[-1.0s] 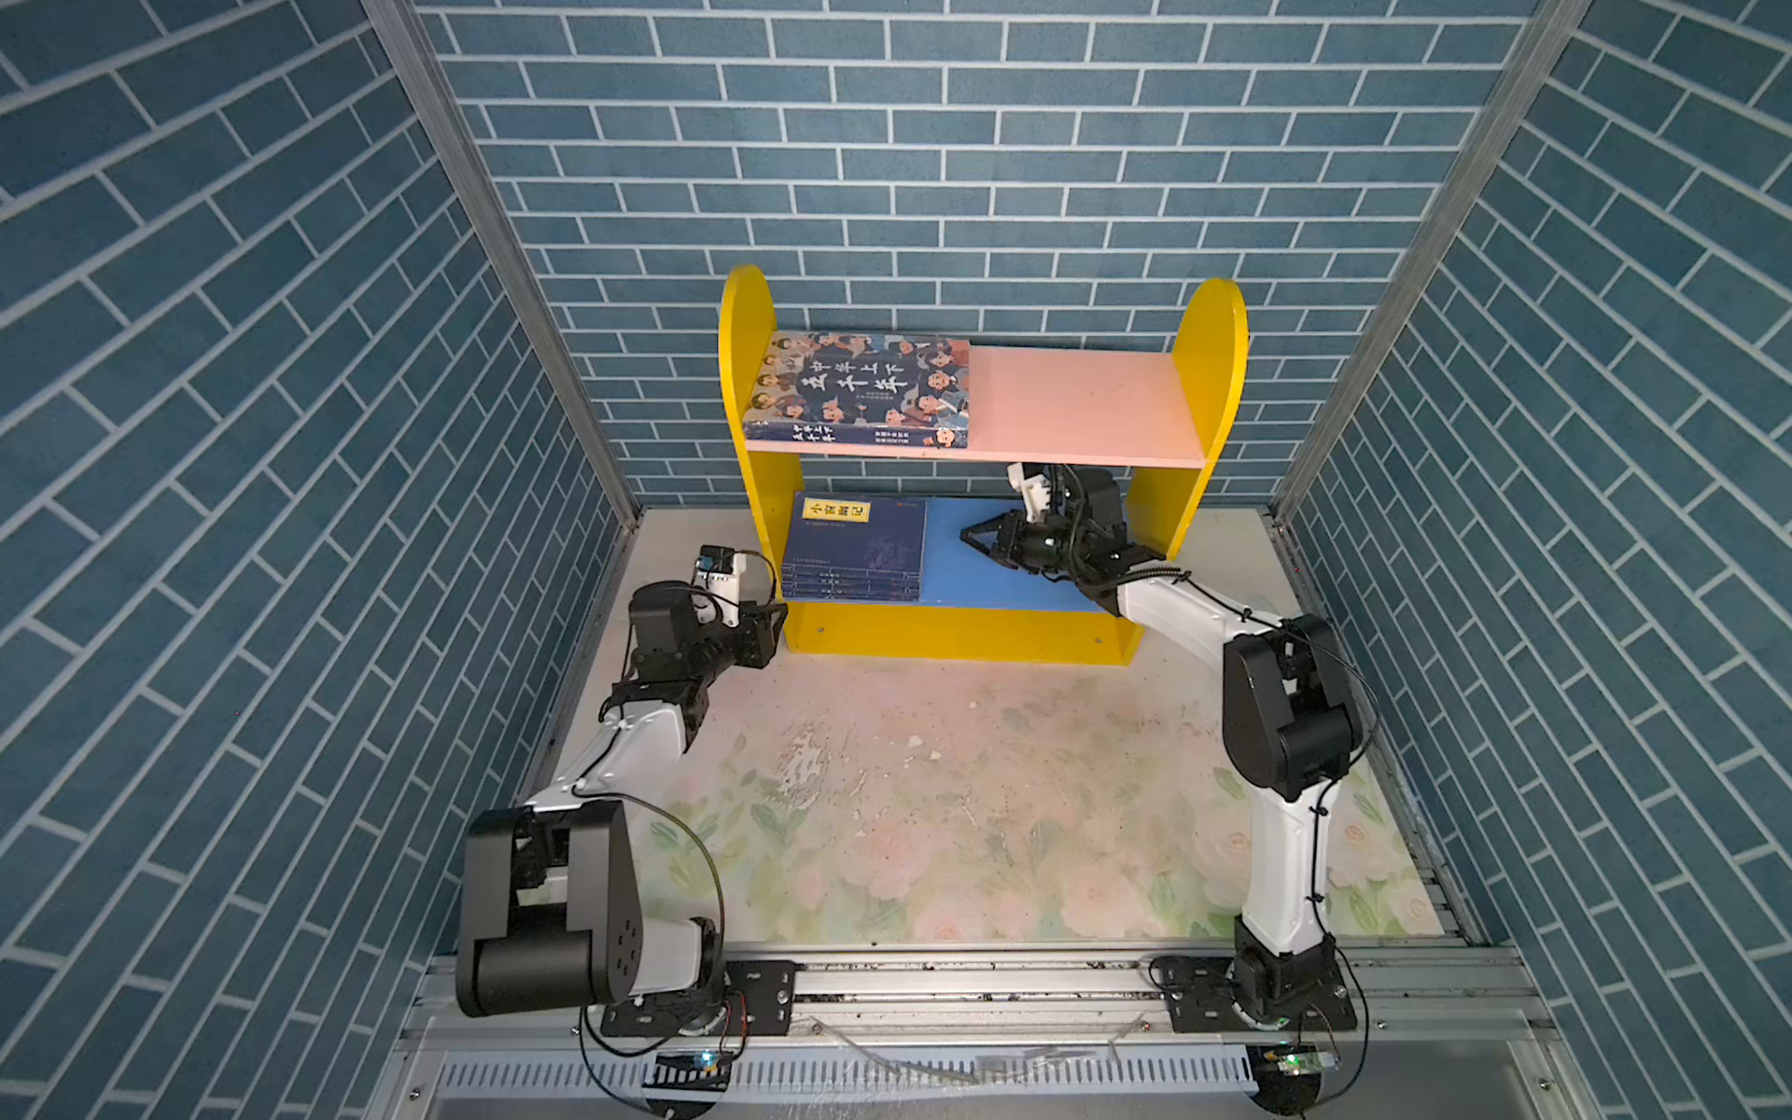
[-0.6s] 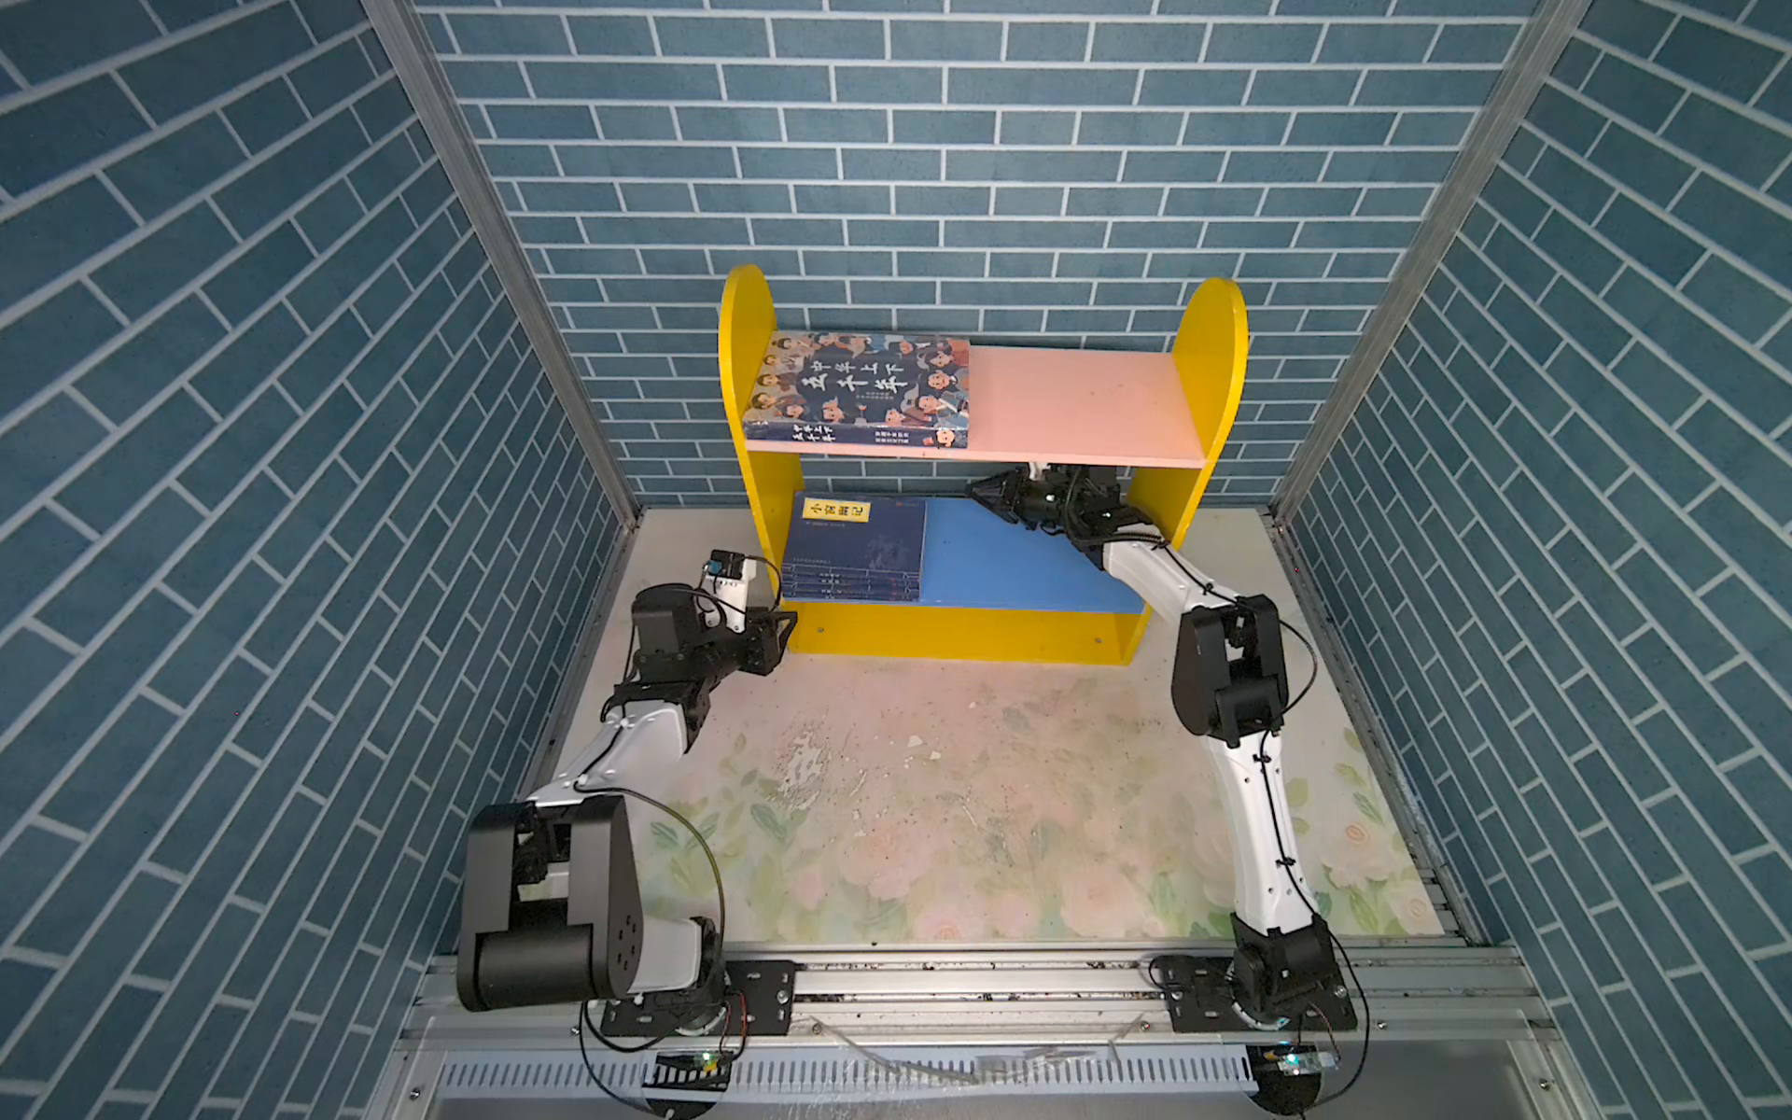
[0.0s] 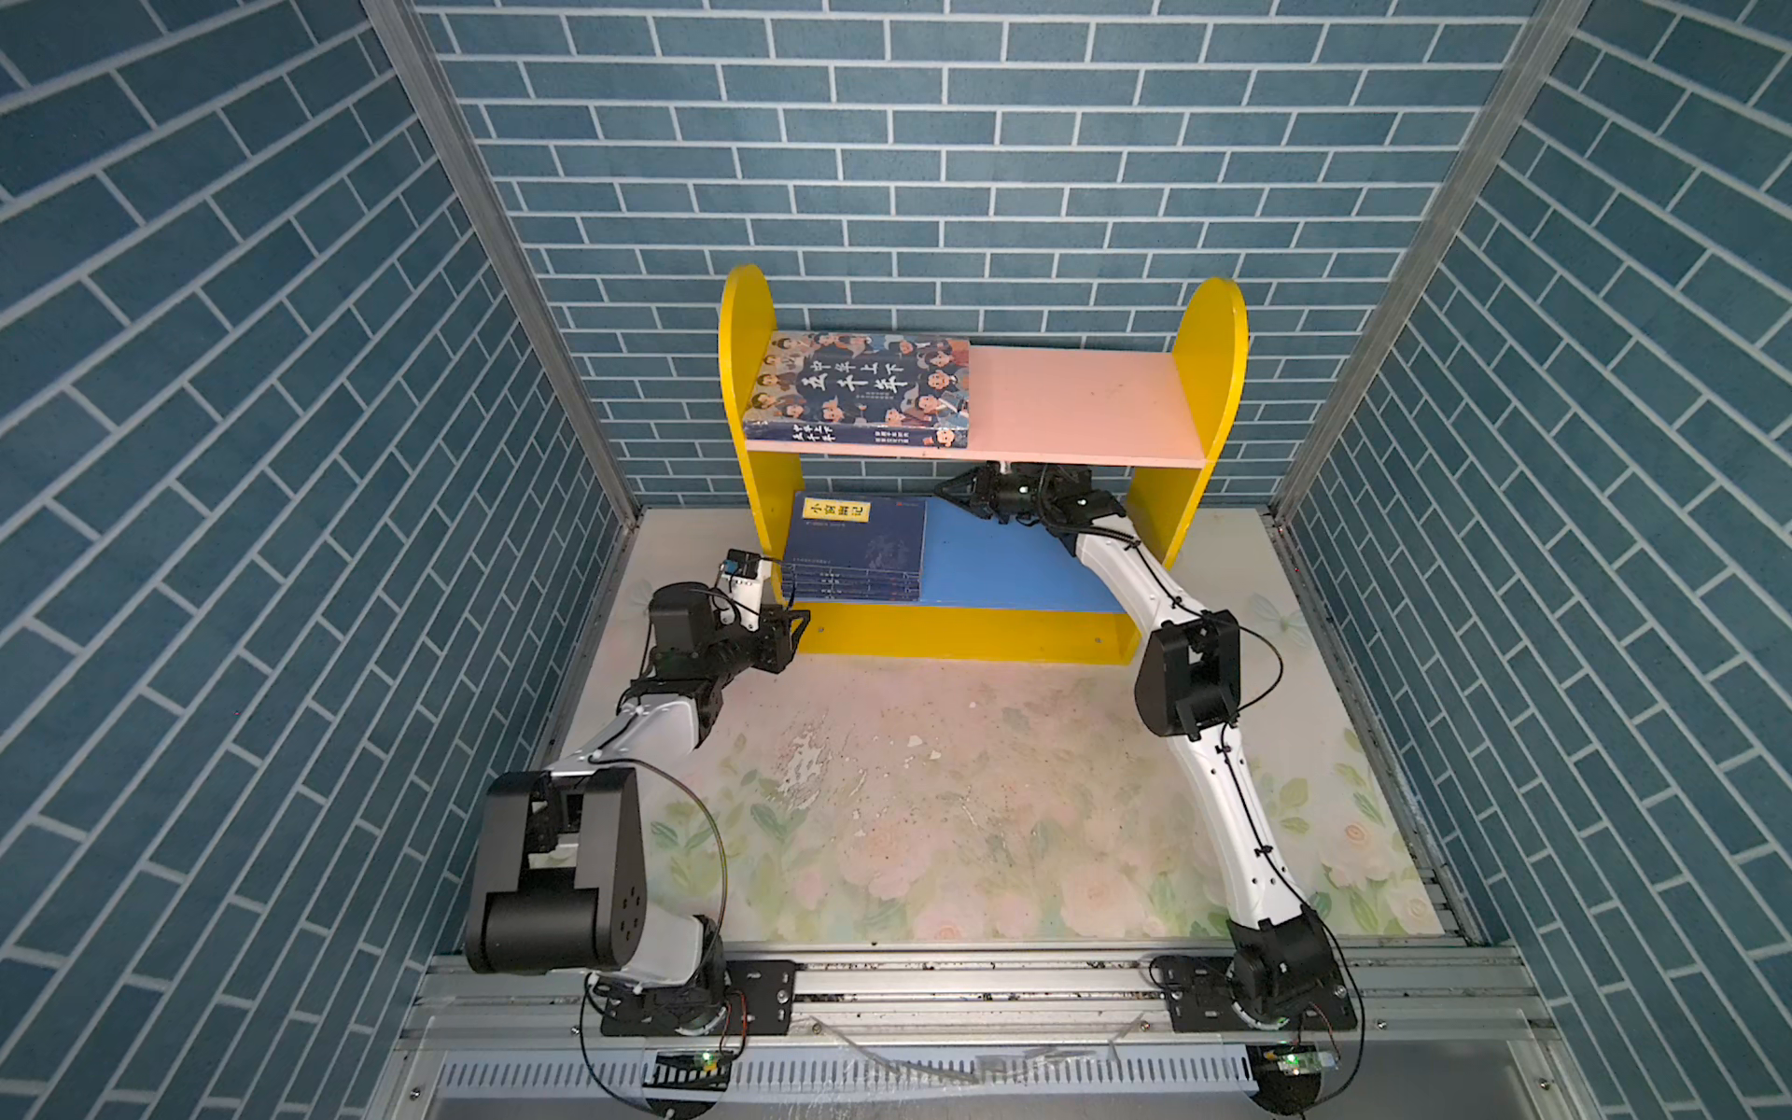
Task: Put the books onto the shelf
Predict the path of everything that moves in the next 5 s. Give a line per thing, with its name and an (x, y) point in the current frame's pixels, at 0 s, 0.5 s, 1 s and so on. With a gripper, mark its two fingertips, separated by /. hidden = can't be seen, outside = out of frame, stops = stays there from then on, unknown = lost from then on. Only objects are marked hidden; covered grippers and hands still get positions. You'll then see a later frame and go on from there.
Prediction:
robot's left gripper: (786, 607)/(810, 614) (798, 611)/(821, 618) (809, 605)/(831, 611) (808, 608)/(830, 613) (804, 600)/(827, 605) (804, 601)/(826, 606) (802, 600)/(825, 605) (787, 631)/(817, 640) (766, 661)/(815, 680) (762, 679)/(819, 697) (732, 676)/(790, 679)
robot's right gripper: (931, 491)/(932, 491) (918, 495)/(919, 496) (916, 498)/(917, 498) (919, 502)/(919, 503) (922, 496)/(922, 496) (921, 497)/(921, 498) (929, 500)/(933, 502) (975, 498)/(982, 503) (999, 563)/(1007, 570) (995, 682)/(1007, 686) (1106, 679)/(1169, 674)

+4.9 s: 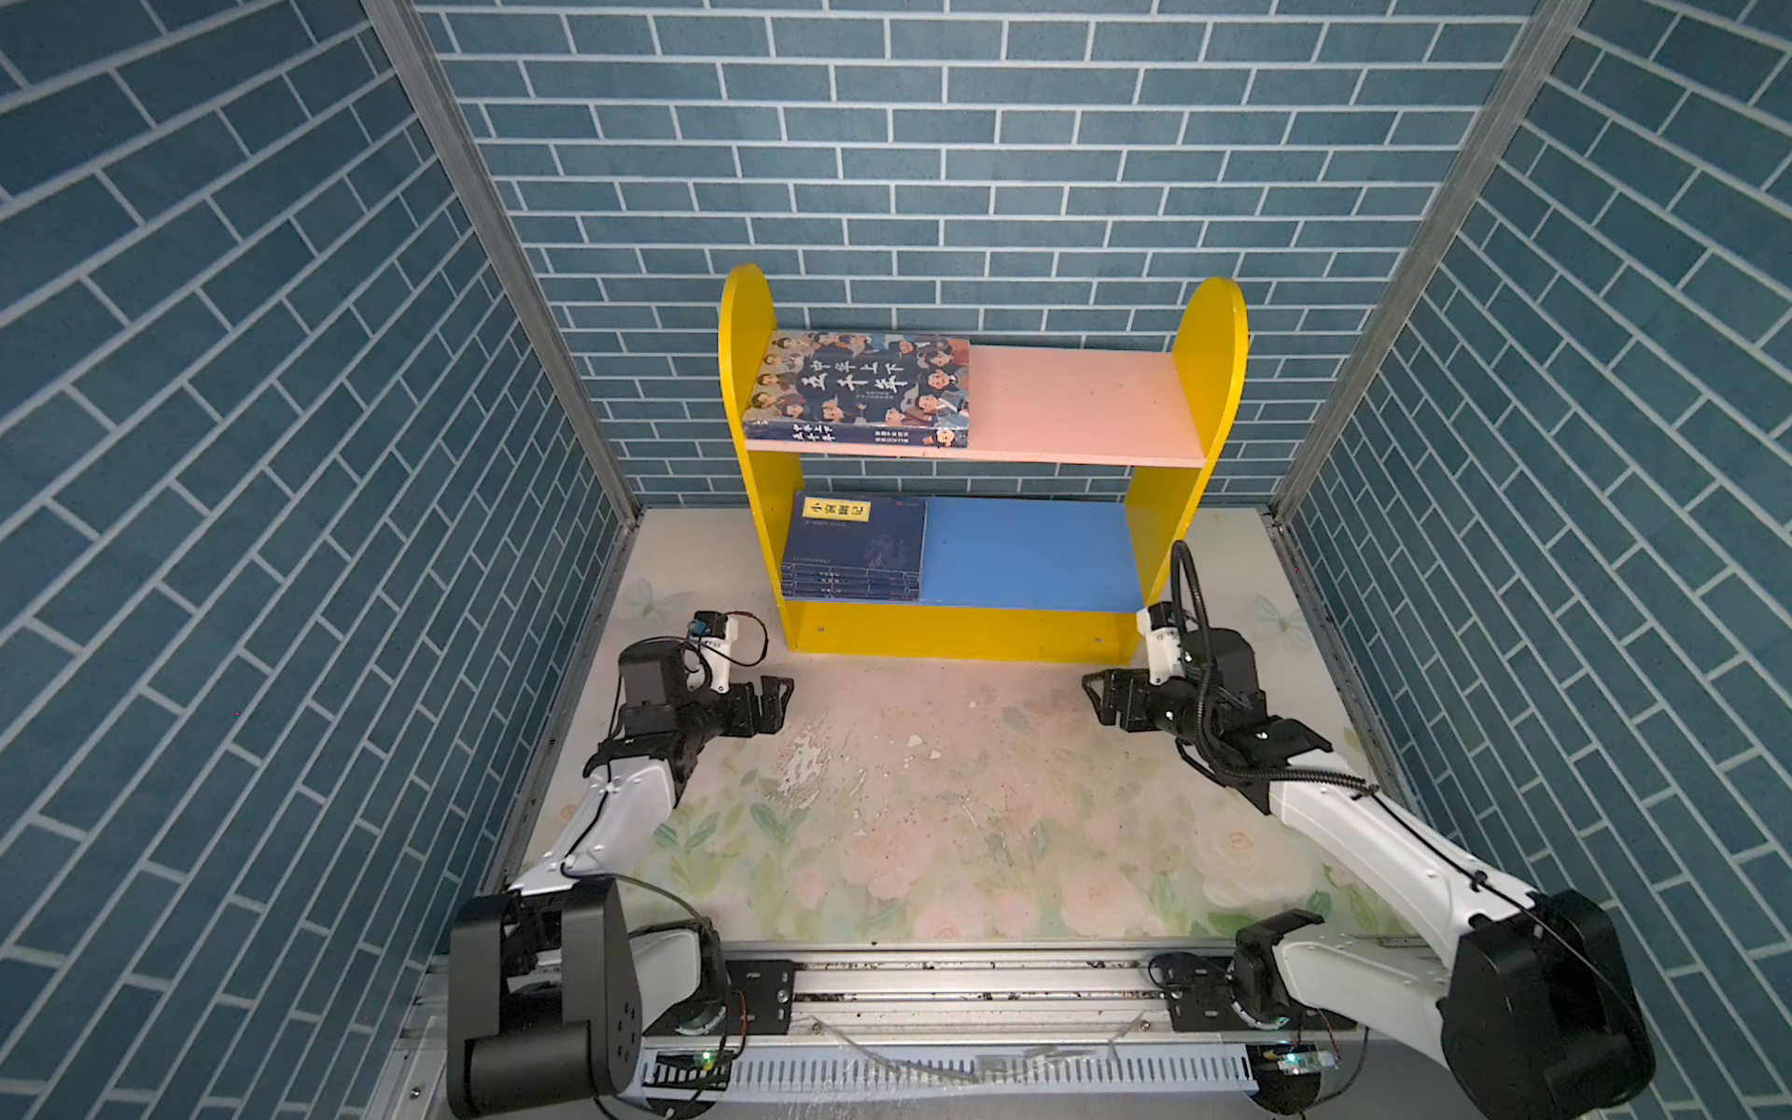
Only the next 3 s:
robot's left gripper: (733, 679)/(792, 683) (724, 656)/(782, 657) (725, 641)/(784, 652) (721, 658)/(782, 669) (710, 654)/(772, 663) (713, 671)/(778, 678) (709, 651)/(773, 656)
robot's right gripper: (1085, 683)/(1133, 681) (1232, 670)/(1305, 693) (1233, 676)/(1300, 700) (1225, 673)/(1291, 695) (1225, 673)/(1291, 694) (1223, 669)/(1290, 690) (1183, 655)/(1246, 660)

